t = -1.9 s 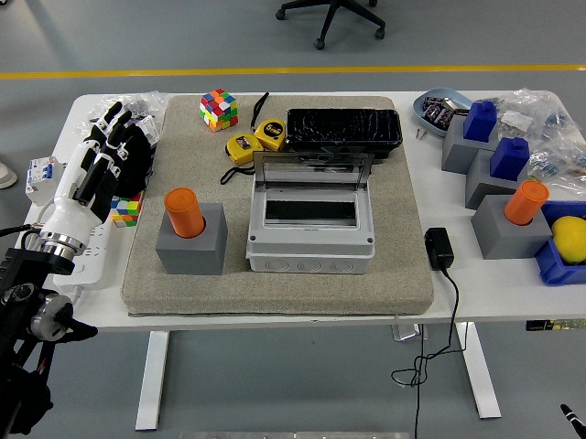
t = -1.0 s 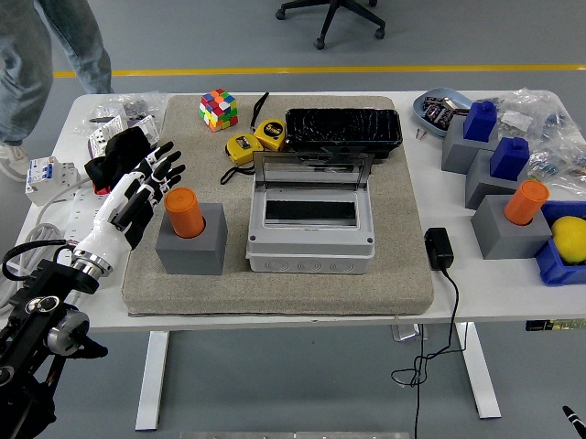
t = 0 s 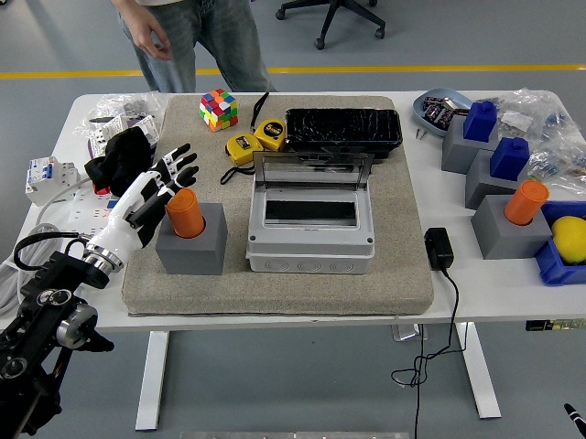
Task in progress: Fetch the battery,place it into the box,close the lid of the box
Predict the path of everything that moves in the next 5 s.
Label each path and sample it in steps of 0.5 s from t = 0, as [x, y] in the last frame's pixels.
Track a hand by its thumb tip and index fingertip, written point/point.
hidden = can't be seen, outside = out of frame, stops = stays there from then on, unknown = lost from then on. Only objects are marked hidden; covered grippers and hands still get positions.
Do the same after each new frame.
orange cylindrical battery: [185, 213] [185, 213] [185, 213] [185, 213] [185, 213] [185, 213] [185, 213] [180, 215] [178, 214] [175, 211] [163, 183]
left robot hand: [196, 168]/[189, 145] [210, 187]/[189, 143] [219, 203]/[194, 145] [223, 213]/[203, 159] [223, 209]/[206, 163] [223, 210]/[208, 167] [223, 210]/[209, 178] [223, 213]/[199, 202] [222, 209]/[196, 200] [220, 202]/[192, 193] [213, 175]/[183, 165]
right robot hand: [566, 405]/[584, 411] [566, 404]/[584, 410] [568, 402]/[584, 409] [568, 404]/[584, 410] [569, 402]/[584, 409] [570, 401]/[584, 408] [572, 401]/[584, 408] [574, 401]/[584, 408] [575, 399]/[584, 407] stops
human hand on the left: [168, 48]/[169, 59] [195, 20]/[193, 27] [213, 22]/[210, 32] [238, 24]/[232, 33] [256, 33]/[251, 41] [256, 38]/[245, 43] [255, 34]/[249, 40] stops
human hand on the right: outside [363, 27]/[365, 33] [353, 55]/[354, 65] [342, 64]/[342, 78] [330, 68]/[326, 80] [319, 90]/[315, 103] [314, 126]/[311, 149] [311, 151]/[306, 173] stops

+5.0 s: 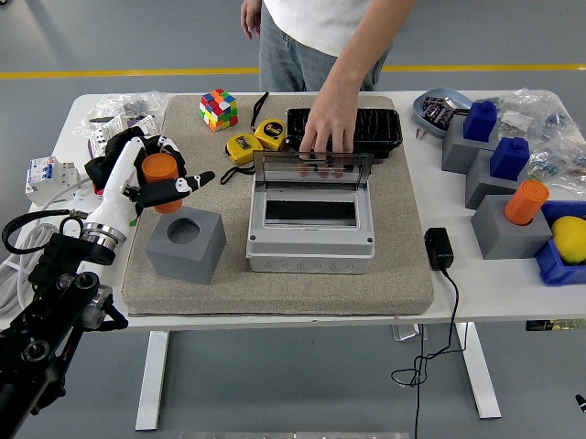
orange cylindrical battery: [163, 183] [180, 139] [233, 167] [271, 201] [292, 202] [302, 200] [304, 191] [326, 189] [317, 195] [315, 201] [318, 206]
left robot hand: [213, 175]/[183, 165] [246, 148]/[211, 125] [293, 193]/[265, 157] [329, 227]/[303, 187] [353, 224]/[324, 187] [363, 219]/[332, 186] [365, 209]/[334, 177] [390, 208]/[358, 172] [379, 212]/[348, 180] [377, 219]/[348, 188] [380, 227]/[352, 194]
human hand on the left: [256, 31]/[251, 38] [256, 32]/[250, 39] [256, 32]/[250, 38] [257, 31]/[252, 38] [265, 31]/[259, 39] [261, 33]/[255, 40] [250, 32]/[243, 39] [247, 36]/[241, 44] [247, 39]/[240, 47] [246, 42]/[240, 50] [245, 45]/[239, 52]

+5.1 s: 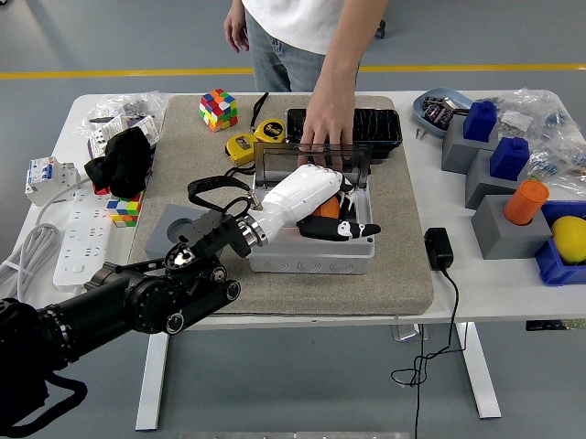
orange cylindrical battery: [319, 207] [294, 212] [294, 212] [294, 212] [294, 213] [314, 219] stops
left robot hand: [380, 229]/[353, 195] [386, 225]/[374, 190] [384, 211]/[381, 178] [339, 135]/[364, 134] [142, 21]/[234, 35] [0, 80]/[38, 0] [0, 90]/[10, 22] [29, 69]/[20, 38] [72, 81]/[46, 52] [185, 121]/[160, 89] [274, 166]/[255, 133]
human hand on the left: [244, 45]/[238, 52] [244, 45]/[239, 52] [247, 44]/[241, 51] [253, 42]/[243, 49] [252, 27]/[244, 37] [255, 27]/[248, 37] [247, 38]/[240, 48] [248, 40]/[242, 47] [249, 41]/[240, 50] [246, 42]/[237, 50] [244, 42]/[234, 50]
human hand on the right: [309, 152]/[302, 174] [309, 152]/[302, 174] [309, 152]/[303, 172] [363, 102]/[364, 120] [328, 217]/[268, 212] [353, 189]/[365, 209] [315, 160]/[313, 182] [308, 154]/[303, 177] stops

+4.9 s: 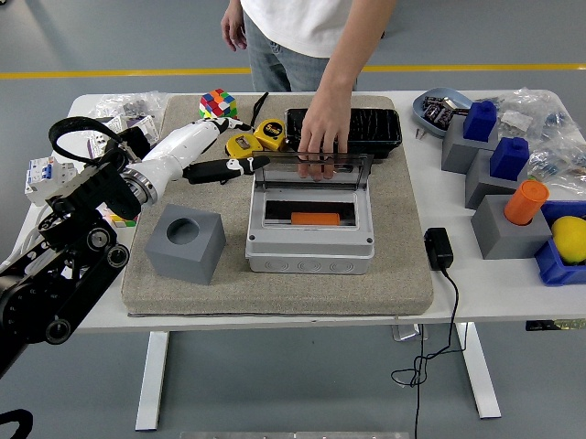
tinted transparent box lid: [312, 171] [312, 172] [314, 179] [314, 186] [314, 200] [314, 209] stops
left robot hand: [268, 160]/[250, 128] [297, 188]/[277, 151] [312, 207]/[299, 167] [324, 225]/[314, 181] [330, 250]/[324, 207] [320, 223]/[315, 183] [249, 126]/[246, 81] [93, 113]/[95, 49] outside outside outside
human hand on the left: [244, 42]/[234, 50] [244, 42]/[234, 50] [244, 42]/[235, 51] [244, 42]/[235, 51] [243, 40]/[234, 48] [241, 29]/[231, 37] outside outside outside outside outside
human hand on the right: [308, 154]/[303, 177] [308, 154]/[303, 177] [308, 155]/[304, 175] [307, 155]/[304, 177] [306, 155]/[303, 178] [289, 137]/[293, 156] [231, 70]/[253, 69] outside outside outside outside

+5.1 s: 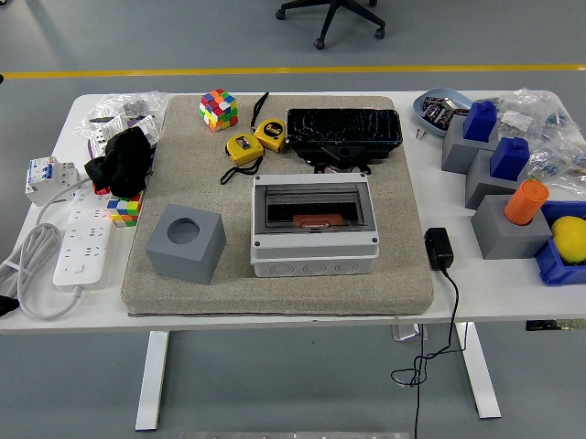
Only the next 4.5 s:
left robot hand: outside outside outside outside outside [0, 92]/[7, 70] [1, 97]/[10, 69] [4, 101]/[15, 74] stops

